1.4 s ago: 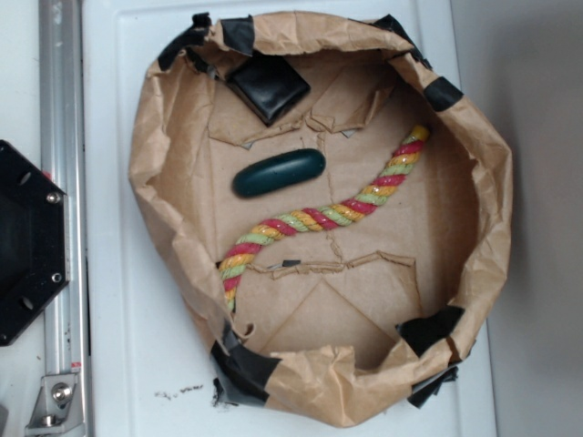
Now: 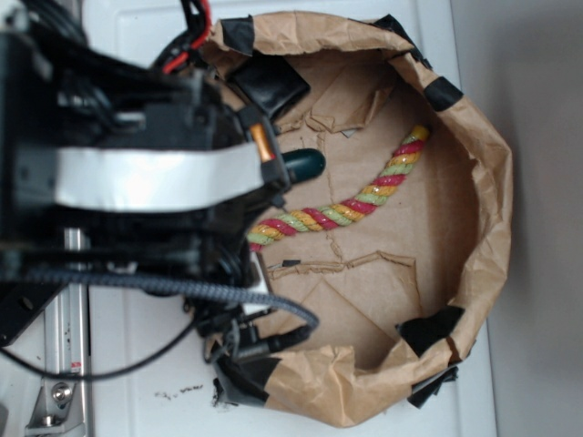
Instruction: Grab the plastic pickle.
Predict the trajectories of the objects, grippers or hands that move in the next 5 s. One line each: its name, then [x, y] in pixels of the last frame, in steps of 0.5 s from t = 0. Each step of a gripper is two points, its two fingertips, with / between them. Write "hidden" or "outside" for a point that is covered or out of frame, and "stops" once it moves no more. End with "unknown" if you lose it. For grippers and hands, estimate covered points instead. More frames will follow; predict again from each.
black robot gripper: [248, 266]/[248, 137] [280, 241]/[250, 130] [312, 216]/[253, 123] [324, 203]/[256, 123] [309, 198]/[251, 119] [294, 194]/[243, 114] [282, 190]/[234, 110] [270, 187]/[226, 106] [259, 191]/[219, 103] [287, 199]/[260, 100] [315, 208]/[301, 97]

